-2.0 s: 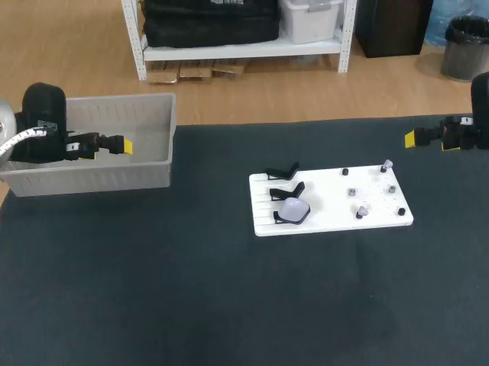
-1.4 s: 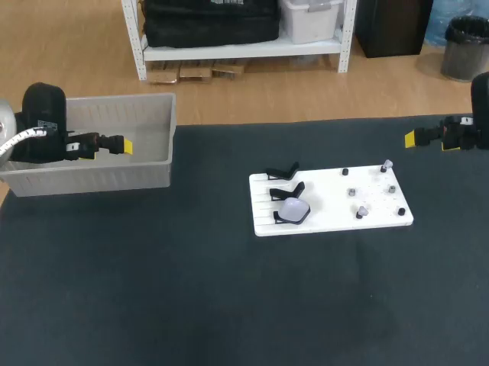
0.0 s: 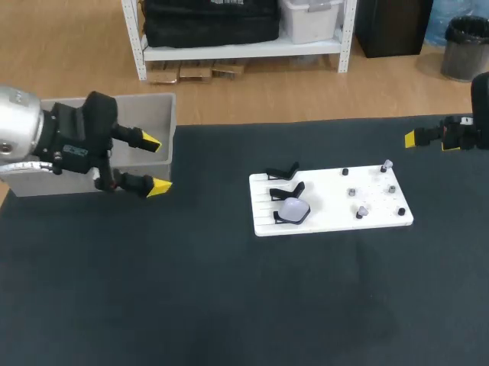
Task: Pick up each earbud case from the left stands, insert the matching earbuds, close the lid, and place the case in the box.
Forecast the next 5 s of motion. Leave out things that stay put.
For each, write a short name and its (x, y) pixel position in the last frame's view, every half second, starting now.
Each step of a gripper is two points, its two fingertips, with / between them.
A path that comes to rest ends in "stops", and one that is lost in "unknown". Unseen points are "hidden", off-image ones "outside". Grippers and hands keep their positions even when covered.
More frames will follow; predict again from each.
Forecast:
robot's left gripper: (158, 148)/(167, 185) (210, 173)/(226, 210) (233, 179)/(250, 215) (241, 182)/(256, 219) (254, 186)/(266, 223) (264, 192)/(274, 227) (276, 195)/(285, 229) (285, 202)/(291, 224) (290, 207)/(294, 223) stops

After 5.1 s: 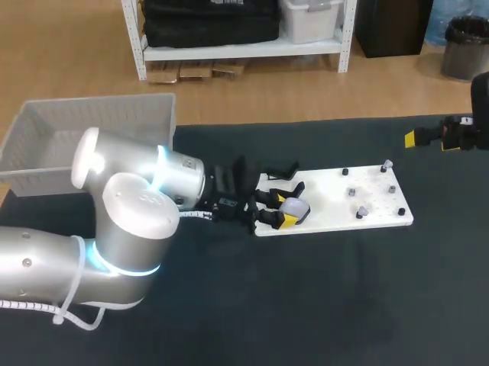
lavender earbud case: (293, 210) (292, 203) (288, 181) (291, 158) (311, 152) (322, 151) (326, 150) (322, 145) (308, 128) (301, 123) (298, 123)
robot's left gripper: (291, 209)/(294, 220) (291, 208)/(293, 216) (285, 182)/(287, 191) (290, 157)/(294, 167) (314, 151)/(317, 160) (322, 150)/(324, 160) (327, 154)/(329, 164) (323, 151)/(325, 160) (308, 131)/(310, 140) (303, 127)/(306, 136) (301, 128)/(303, 137)
robot's right gripper: (408, 145)/(442, 147) (408, 145)/(442, 147) (408, 145)/(442, 147) (383, 153)/(416, 153) (345, 168)/(380, 164) (338, 167)/(372, 164) (337, 160)/(371, 157) (355, 147)/(389, 141) (387, 157)/(424, 144) (387, 166)/(426, 150) (385, 163)/(426, 147)

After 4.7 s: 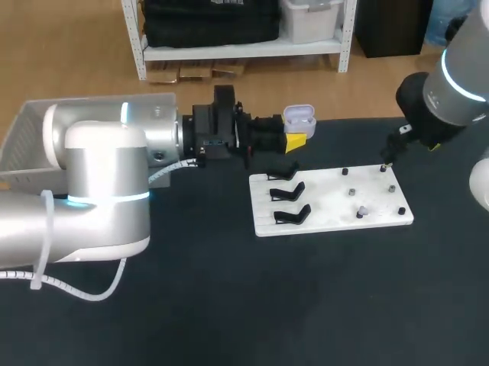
robot's right gripper: (388, 164)/(428, 149) (384, 167)/(424, 150) (381, 177)/(414, 153) (388, 170)/(406, 158) (384, 168)/(401, 160) (384, 175)/(401, 167) (384, 174)/(399, 165) (384, 174)/(398, 166) (385, 173)/(394, 167) (388, 171)/(394, 168) (392, 153)/(399, 149)

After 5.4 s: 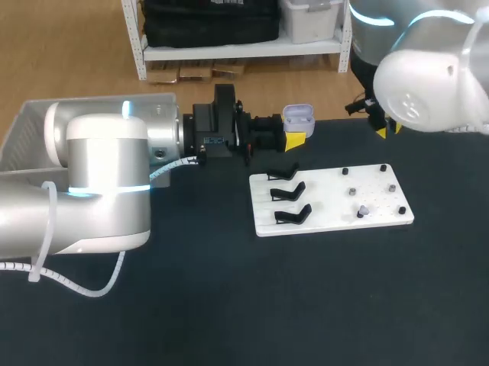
lavender earbud: (390, 126) (382, 133) (374, 140) (350, 122) (326, 111) (301, 110) (300, 114) (300, 114) (300, 114) stops
robot's right gripper: (386, 135)/(394, 131) (392, 134)/(401, 131) (372, 147)/(382, 147) (358, 139)/(367, 141) (319, 109)/(328, 112) (302, 114)/(311, 117) (302, 118)/(310, 121) (303, 119)/(312, 121) (300, 119)/(308, 121) (302, 118)/(310, 121) (302, 123)/(310, 126)

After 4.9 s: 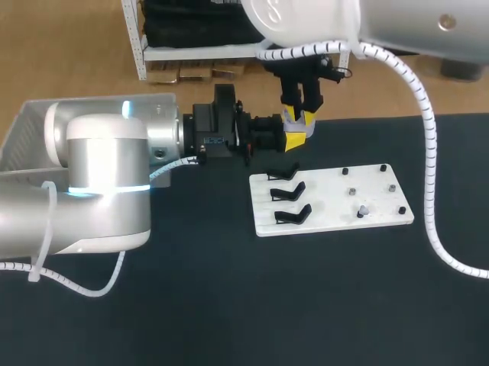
robot's right gripper: (302, 122)/(310, 125) (298, 123)/(314, 128) (294, 117)/(327, 124) (328, 153)/(387, 164) (346, 164)/(405, 179) (346, 175)/(400, 195) (352, 211)/(401, 229) (353, 219)/(382, 229) (353, 216)/(374, 223) (353, 214)/(372, 220) (352, 216)/(370, 221)

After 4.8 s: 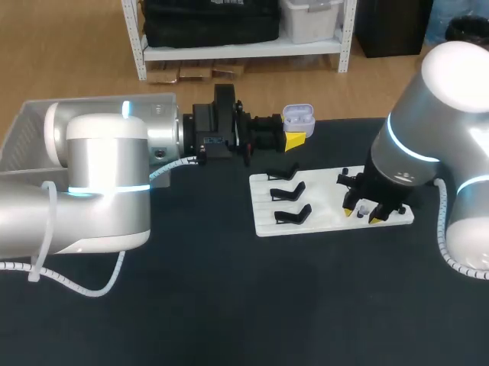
lavender earbud: (363, 211) (363, 211) (363, 211) (363, 212) (364, 211) (365, 201) (361, 179) (330, 141) (304, 110) (298, 108) (300, 114)
robot's right gripper: (351, 216)/(370, 222) (354, 216)/(370, 222) (357, 216)/(370, 221) (358, 216)/(369, 220) (360, 216)/(368, 219) (360, 207)/(369, 209) (360, 188)/(369, 187) (324, 151)/(333, 148) (296, 113)/(304, 109) (292, 114)/(300, 110) (294, 118)/(301, 115)

